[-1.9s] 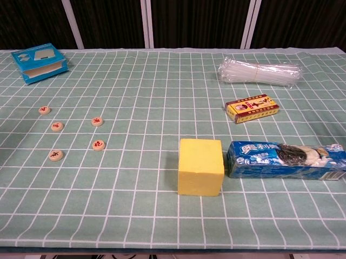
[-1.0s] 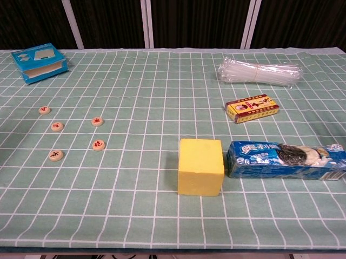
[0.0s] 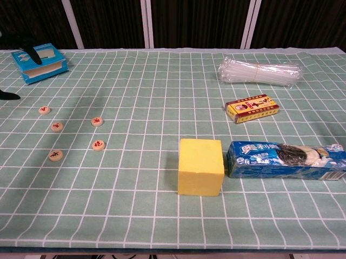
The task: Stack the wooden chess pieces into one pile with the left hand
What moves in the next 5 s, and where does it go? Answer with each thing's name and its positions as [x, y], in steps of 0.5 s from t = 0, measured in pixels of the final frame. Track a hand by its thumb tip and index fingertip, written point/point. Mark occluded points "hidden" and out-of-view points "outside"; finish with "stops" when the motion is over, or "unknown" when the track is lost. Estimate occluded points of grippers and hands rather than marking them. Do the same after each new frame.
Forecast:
wooden chess piece with red character: [97, 121] [97, 121] [97, 121] [97, 121] [97, 122] [90, 119] [64, 111] [49, 121] [53, 122] stops
left robot hand: [20, 98]/[41, 64] [75, 116]/[87, 98] [85, 122]/[93, 108] [93, 126]/[99, 116] [96, 127]/[102, 119] [90, 125]/[95, 117] [65, 117]/[71, 109] [49, 126]/[56, 118] [53, 127]/[60, 118] [56, 128]/[63, 119] [52, 127]/[60, 117]

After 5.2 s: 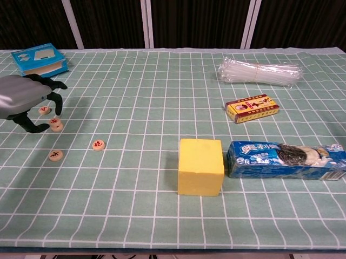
left robot hand: [49, 126]/[58, 115] [49, 128]/[56, 118] [49, 127]/[56, 118] [50, 125]/[57, 115] [65, 123]/[81, 101] [90, 144]/[108, 122] [93, 149]/[106, 134] [94, 150]/[105, 137] [98, 150]/[106, 140] [96, 149]/[103, 140] [92, 147]/[101, 138]

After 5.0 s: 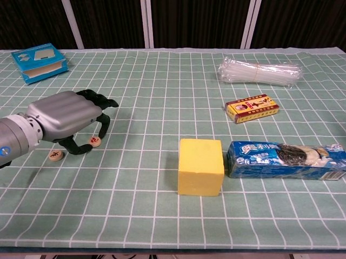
wooden chess piece with red character: [95, 141] [73, 125] [52, 117] [47, 117] [50, 119] [51, 120] [52, 120] [52, 120] [52, 120] hidden hidden
left robot hand: [92, 147]/[101, 138] [71, 130]/[79, 121] [50, 122]/[57, 113] [45, 122]/[52, 113] [48, 124]/[55, 116] [49, 125]/[56, 117] [51, 125]/[59, 115] [52, 130]/[64, 117] [52, 146]/[69, 127] [52, 159]/[69, 142] [52, 162]/[65, 149]

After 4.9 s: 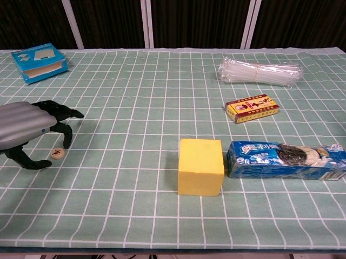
wooden chess piece with black character: [57, 153] [56, 154] [55, 153] [44, 124] [43, 114] [49, 115] stops
left robot hand: [52, 163]/[66, 148] [52, 160]/[62, 150] [52, 158]/[62, 148] [41, 129]/[50, 119] [40, 119]/[47, 109] [47, 120]/[54, 110] [50, 122]/[57, 113] [47, 122]/[54, 113] [48, 122]/[56, 112] [42, 119]/[55, 103] [21, 109]/[34, 90]

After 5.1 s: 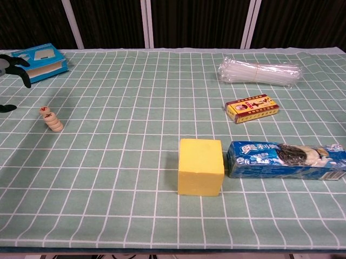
wooden chess piece with red character: [44, 111] [44, 111] [44, 111] [43, 111] [39, 113] [37, 113] [37, 113] [36, 113] [34, 114] [31, 102] [36, 102]
left robot hand: [17, 107]/[29, 87] [31, 109]/[41, 93] [38, 115]/[47, 102] [41, 117]/[48, 107] [39, 118]/[44, 109] [35, 118]/[41, 109] [36, 117]/[42, 109] [36, 118]/[42, 110] [34, 118]/[39, 111] [30, 107]/[37, 98] [35, 107]/[42, 98]

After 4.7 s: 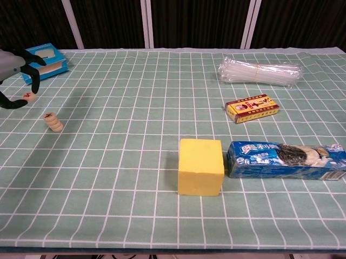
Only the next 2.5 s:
wooden chess piece with red character: [29, 97] [41, 106] [47, 110] [49, 112] stops
left robot hand: [28, 102]/[35, 93] [39, 110]/[47, 102] [44, 115]/[53, 107] [46, 115]/[58, 104] outside outside

